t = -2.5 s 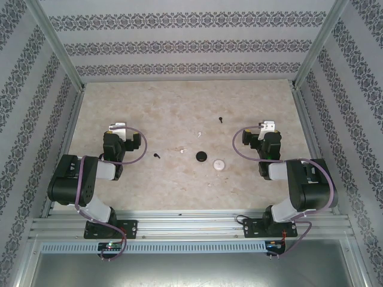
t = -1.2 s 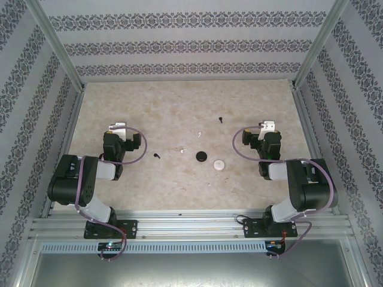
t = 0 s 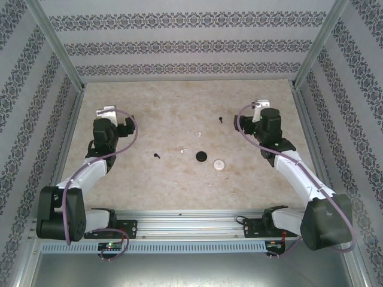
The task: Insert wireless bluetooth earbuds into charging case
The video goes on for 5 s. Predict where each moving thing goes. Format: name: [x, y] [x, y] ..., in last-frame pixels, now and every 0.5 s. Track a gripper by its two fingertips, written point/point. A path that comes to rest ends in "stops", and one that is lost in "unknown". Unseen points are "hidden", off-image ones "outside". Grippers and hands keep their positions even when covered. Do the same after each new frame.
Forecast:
white round charging case: [219, 165] [219, 165] [219, 165] [215, 166] [211, 168] [208, 169] [208, 169] [207, 169] hidden hidden hidden
robot's left gripper: [106, 117]/[128, 116] [141, 143]/[159, 143] [154, 164]/[171, 165] [154, 163]/[171, 163] [154, 163]/[171, 164] [160, 165]/[174, 166] [162, 166]/[176, 167] [163, 163]/[174, 166] [166, 154]/[175, 155] [173, 156]/[180, 155] [178, 160]/[186, 159]
robot's right gripper: [238, 116]/[257, 115] [212, 160]/[229, 154] [210, 165]/[226, 161] [198, 169]/[212, 163] [197, 159]/[214, 156] [199, 167]/[214, 160] [201, 173]/[212, 167] [203, 172]/[210, 168] [188, 165]/[193, 158] [186, 161]/[190, 153] [184, 163]/[189, 154]

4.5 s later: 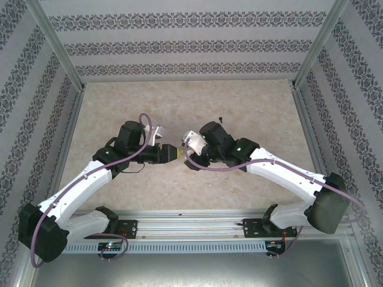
robot's left gripper: [173, 156]/[180, 155] [178, 160]/[186, 159] [181, 160]/[188, 159] [176, 154]/[183, 153] [173, 155]/[180, 156] [176, 152]/[182, 152] [179, 152]/[181, 152] [176, 145]/[177, 145] [172, 131]/[172, 131] [172, 126]/[173, 127] [172, 124]/[172, 124]
robot's right gripper: [186, 161]/[191, 153] [184, 163]/[189, 154] [185, 164]/[190, 155] [180, 161]/[185, 152] [178, 157]/[182, 147] [176, 161]/[179, 150] [175, 159]/[178, 149] [176, 151]/[185, 139] [185, 130]/[190, 129] [175, 129]/[177, 130] [175, 127]/[175, 127]

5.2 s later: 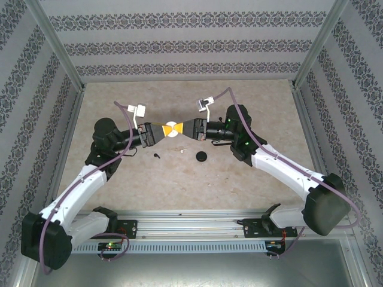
white round charging case: [171, 129] [177, 135] [173, 137] [173, 137] [171, 142] [171, 147] [170, 149] [169, 152] [169, 155] stops
robot's left gripper: [169, 127]/[171, 128] [163, 136]/[166, 142] [168, 138]/[170, 142] [173, 139]/[173, 141] [171, 144]/[171, 146] [170, 149]/[170, 152] [168, 150]/[169, 152] [167, 154]/[168, 156] [167, 158]/[169, 160] stops
robot's right gripper: [176, 128]/[176, 128] [181, 134]/[181, 133] [177, 136]/[178, 135] [177, 136]/[178, 135] [175, 140]/[177, 138] [176, 142]/[181, 140] [187, 135]/[196, 135] [185, 136]/[192, 137] [174, 143]/[182, 141] [175, 148]/[183, 146] [176, 153]/[185, 151]

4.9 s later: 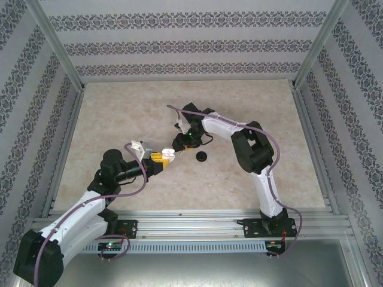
white earbud: [181, 152] [181, 152] [181, 152] [180, 153] [180, 154] [186, 160] [187, 164] [187, 164] [188, 163] [189, 164] hidden
robot's right gripper: [176, 151]/[184, 150] [179, 153]/[190, 153] [178, 148]/[187, 150] [179, 150]/[185, 151] [178, 150]/[182, 151] [185, 159]/[189, 158] [184, 161]/[190, 159] [183, 162]/[189, 160] [184, 163]/[189, 161] [186, 163]/[188, 162] [189, 139]/[191, 139]

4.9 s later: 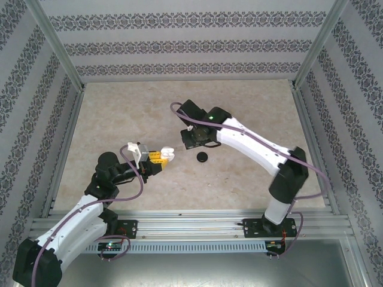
white round charging case: [168, 155] [166, 146] [165, 138] [165, 139] [165, 140] [166, 139] [166, 139] [167, 139] [167, 139] [167, 140] [168, 144]
robot's left gripper: [165, 156]/[167, 159] [164, 142]/[166, 145] [164, 141]/[166, 143] [164, 141]/[166, 144] [164, 141]/[166, 144] [165, 142]/[166, 144] [165, 142]/[167, 144] [166, 142]/[167, 145] [166, 141]/[168, 144] [167, 141]/[168, 144] [166, 147]/[168, 149]
robot's right gripper: [189, 142]/[191, 142] [179, 137]/[181, 137] [168, 135]/[170, 135] [164, 135]/[165, 134] [163, 135]/[165, 134] [164, 135]/[165, 135] [166, 136]/[167, 136] [163, 140]/[167, 138] [162, 139]/[171, 136] [165, 136]/[174, 134] [193, 126]/[202, 127]

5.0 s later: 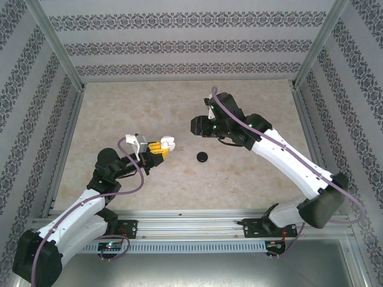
white round charging case: [168, 144] [169, 146] [173, 145] [175, 144] [174, 145] [172, 146] [173, 147] [173, 147] [172, 147] [172, 146] [174, 136]
white earbud: [170, 146] [172, 148] [175, 147] [178, 146] [177, 147] [174, 147] [175, 149] [176, 149] [175, 148] [174, 148] [177, 138]
robot's left gripper: [166, 147]/[168, 149] [168, 148]/[170, 150] [173, 148]/[175, 149] [174, 145]/[176, 147] [173, 146]/[174, 148] [170, 147]/[172, 149] [172, 149]/[173, 151] [172, 149]/[173, 151] [171, 148]/[172, 150] [170, 148]/[172, 150] [173, 138]/[174, 140]
robot's right gripper: [193, 126]/[201, 127] [200, 126]/[208, 127] [198, 131]/[205, 131] [197, 136]/[203, 136] [199, 138]/[203, 138] [194, 142]/[202, 142] [197, 135]/[205, 136] [197, 138]/[203, 138] [198, 140]/[201, 140] [198, 127]/[200, 127] [189, 122]/[192, 121]

